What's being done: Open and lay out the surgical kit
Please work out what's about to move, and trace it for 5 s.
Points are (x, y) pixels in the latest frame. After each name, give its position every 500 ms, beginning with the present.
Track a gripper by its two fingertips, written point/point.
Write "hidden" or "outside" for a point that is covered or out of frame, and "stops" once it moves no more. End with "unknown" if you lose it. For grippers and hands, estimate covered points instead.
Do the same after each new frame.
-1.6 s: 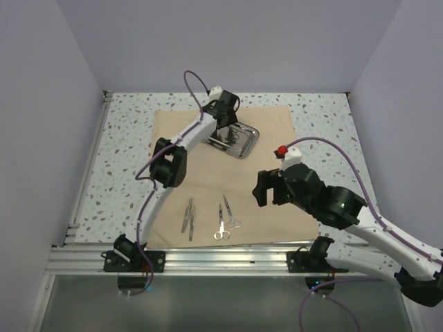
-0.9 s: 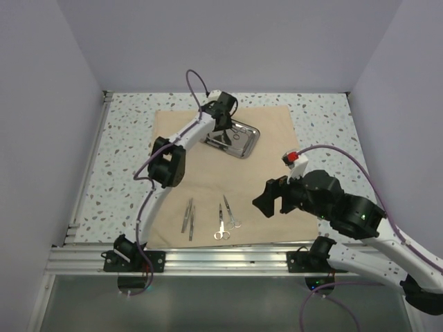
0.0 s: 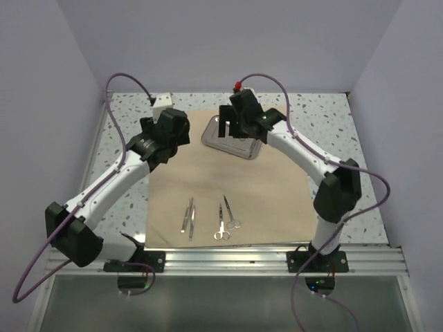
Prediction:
ring-handled steel forceps: (235, 131) (235, 131) (235, 131) (235, 131) (235, 131) (233, 133) (228, 137) (225, 140) stops
robot's left gripper: (157, 137)/(180, 133) (144, 165)/(167, 161) (141, 168)/(164, 162) (141, 169)/(164, 163) (141, 170)/(164, 164) (142, 170)/(165, 165) (145, 171)/(167, 166) (144, 174)/(167, 169) stops
robot's right gripper: (220, 133)/(242, 133) (224, 121)/(241, 122) (224, 124)/(240, 124) (227, 128)/(243, 127) (233, 130)/(239, 130) (235, 131)/(235, 131) (225, 139)/(232, 137) (224, 141)/(231, 139) (217, 139)/(224, 138) (218, 140)/(226, 138) (222, 139)/(224, 139)

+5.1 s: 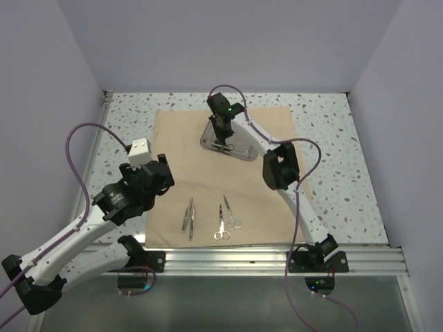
ring-handled steel forceps: (223, 141) (221, 140) (219, 139) (219, 139) (220, 139) (220, 140) (223, 143) (227, 149) (228, 150) (227, 149) (226, 147)
robot's right gripper: (222, 139)/(224, 138) (224, 132)/(224, 132) (214, 130)/(220, 128) (210, 131)/(217, 129) (212, 129)/(217, 127) (217, 129)/(217, 129) (221, 130)/(221, 130) (226, 130)/(226, 130) (213, 145)/(226, 139) (224, 140)/(237, 134) (218, 141)/(231, 136)

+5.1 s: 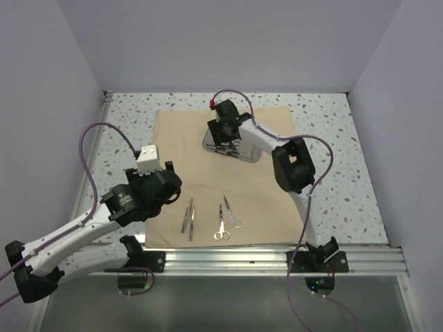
robot's right gripper: (217, 144)/(229, 138) (211, 146)/(224, 139) (210, 148)/(221, 138) (216, 141)/(221, 138) (218, 137)/(219, 137) (219, 132)/(219, 132) (214, 133)/(223, 127) (215, 142)/(223, 137) (216, 141)/(217, 141) (214, 140)/(215, 140) (214, 146)/(214, 146)

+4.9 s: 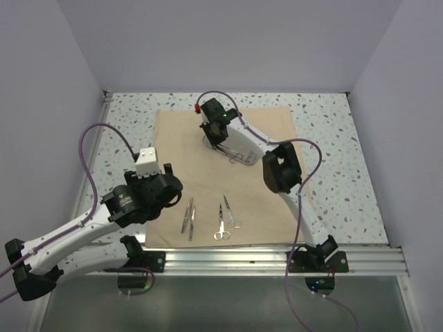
ring-handled steel forceps: (228, 153) (229, 152) (231, 152) (232, 151) (233, 151) (234, 151) (233, 150) (233, 149) (232, 147) (230, 145) (225, 142)
robot's right gripper: (214, 145)/(214, 145) (202, 151)/(220, 140) (223, 159)/(241, 147) (232, 160)/(240, 154) (232, 160)/(241, 154) (227, 151)/(241, 144) (233, 144)/(246, 138) (233, 151)/(246, 144) (230, 150)/(243, 144) (231, 146)/(240, 143) (228, 145)/(228, 145)

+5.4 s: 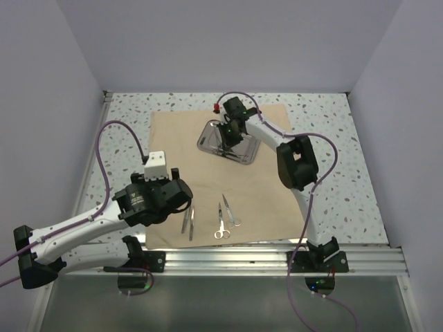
steel instrument tray: (229, 142) (219, 145) (210, 148) (208, 147) (208, 145) (208, 145) (208, 145) (208, 145) stops
ring-handled steel forceps: (221, 140) (213, 148) (205, 157) (203, 157) (203, 155) (202, 155) (201, 155) (200, 154) (197, 153) (193, 150) (187, 144)
robot's right gripper: (224, 150)/(224, 150) (203, 155)/(203, 155) (188, 161)/(192, 161) (187, 154)/(195, 153) (185, 152)/(191, 151) (187, 137)/(193, 136) (192, 131)/(200, 130) (189, 141)/(197, 140) (181, 141)/(189, 141) (181, 141)/(182, 141) (181, 142)/(182, 142)

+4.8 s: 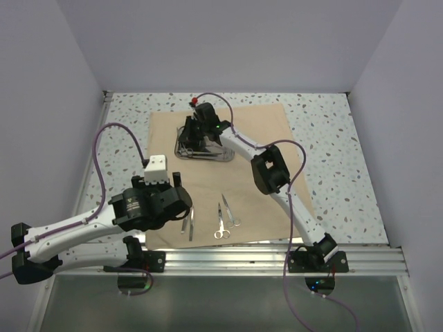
ring-handled steel forceps: (186, 144) (188, 145) (207, 151) (217, 185) (219, 210) stops
shiny steel scissors: (221, 223) (221, 223) (221, 223) (222, 223) (228, 224) (231, 225) stops
robot's left gripper: (151, 190)/(176, 187) (150, 191)/(175, 189) (149, 192)/(175, 189) (149, 191)/(175, 189) (154, 189)/(182, 187) (178, 156)/(205, 154) (212, 149)/(233, 152) (211, 146)/(229, 148) (212, 149)/(227, 151) (217, 152)/(224, 152) (221, 153)/(221, 153)
robot's right gripper: (180, 141)/(181, 142) (187, 141)/(188, 141) (199, 142)/(200, 142) (212, 185)/(213, 185) (214, 204)/(220, 205) (231, 184)/(249, 182) (258, 174)/(280, 172) (263, 174)/(287, 172) stops

